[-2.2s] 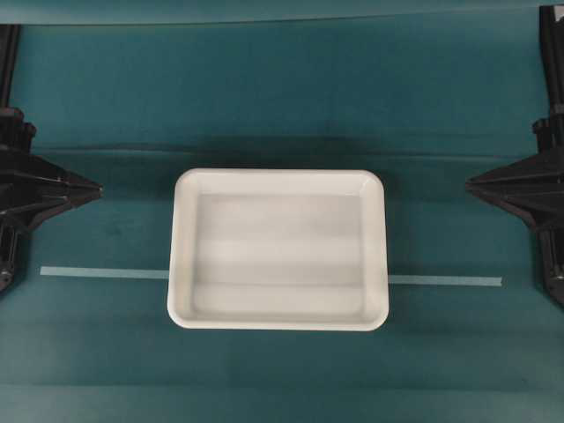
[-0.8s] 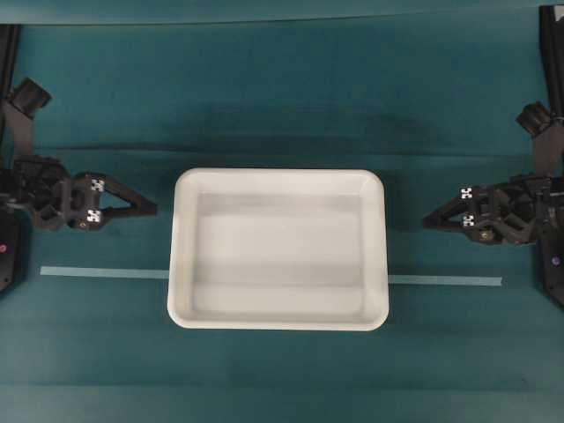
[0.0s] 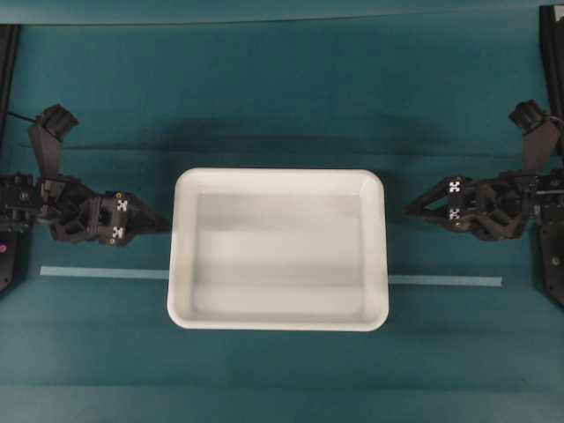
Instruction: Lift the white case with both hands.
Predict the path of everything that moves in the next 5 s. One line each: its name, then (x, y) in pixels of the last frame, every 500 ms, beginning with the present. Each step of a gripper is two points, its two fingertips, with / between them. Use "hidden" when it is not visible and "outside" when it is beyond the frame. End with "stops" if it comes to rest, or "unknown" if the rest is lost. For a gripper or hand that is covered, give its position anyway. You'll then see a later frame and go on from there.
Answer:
white rectangular case: (279, 249) (279, 249) (279, 249) (280, 249) (282, 251) (281, 253) (280, 239) (285, 211) (293, 181) (297, 166) (296, 176)
robot's left gripper: (159, 226)/(183, 231) (169, 239)/(190, 246) (185, 242)/(207, 249) (189, 246)/(205, 251) (195, 250)/(199, 250) (196, 249)/(199, 249) (177, 230)/(180, 229) (172, 209)/(175, 207) (161, 170)/(163, 167) (155, 162)/(157, 158) (153, 158)/(155, 154)
robot's right gripper: (399, 207)/(424, 215) (374, 232)/(399, 240) (358, 235)/(385, 242) (357, 230)/(377, 238) (366, 241)/(372, 243) (367, 244)/(373, 246) (373, 222)/(379, 226) (394, 193)/(400, 197) (414, 159)/(420, 165) (437, 126)/(442, 133) (438, 126)/(442, 134)

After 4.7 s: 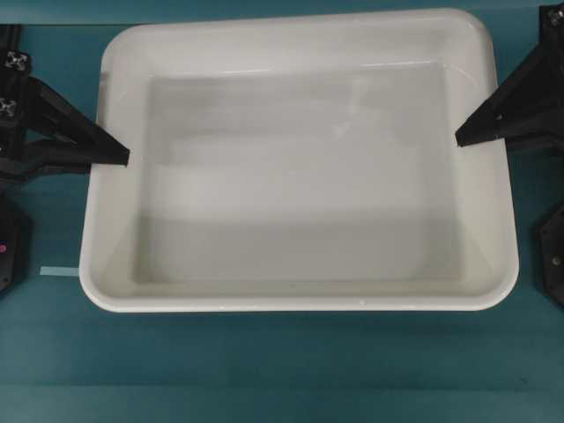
white rectangular case: (298, 164) (294, 183) (291, 203) (287, 218) (281, 229) (277, 235) (280, 239) (277, 238) stops
robot's left gripper: (154, 159)/(156, 156) (153, 157)/(155, 153) (166, 187)/(170, 185) (176, 210)/(180, 209) (174, 228)/(177, 228) (175, 234)/(178, 234) (180, 239)/(183, 239) (176, 239)/(179, 239) (175, 239)/(185, 239) (176, 237)/(216, 233) (161, 230)/(200, 233)
robot's right gripper: (438, 126)/(442, 133) (431, 136)/(436, 143) (410, 183)/(416, 187) (390, 207)/(397, 209) (382, 221)/(388, 222) (372, 229)/(378, 229) (373, 229)/(379, 229) (372, 230)/(378, 230) (362, 234)/(396, 234) (361, 229)/(398, 229) (364, 215)/(395, 209)

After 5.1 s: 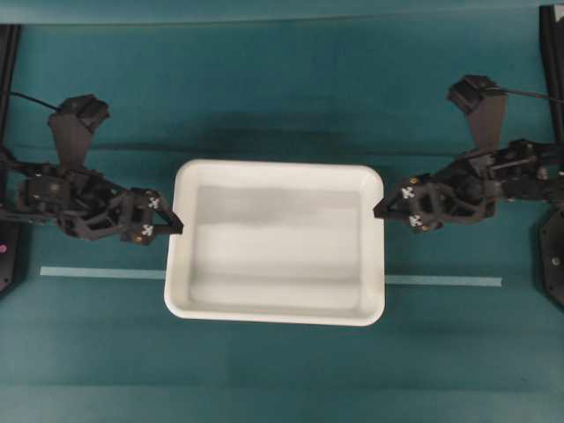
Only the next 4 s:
robot's left gripper: (160, 227)/(198, 233) (170, 202)/(192, 226) (178, 187)/(182, 237) (131, 158)/(121, 220) (102, 150)/(87, 218) stops
robot's right gripper: (366, 212)/(396, 203) (392, 197)/(405, 165) (440, 200)/(439, 149) (490, 198)/(481, 140) (528, 195)/(514, 130) (528, 196)/(514, 131) stops

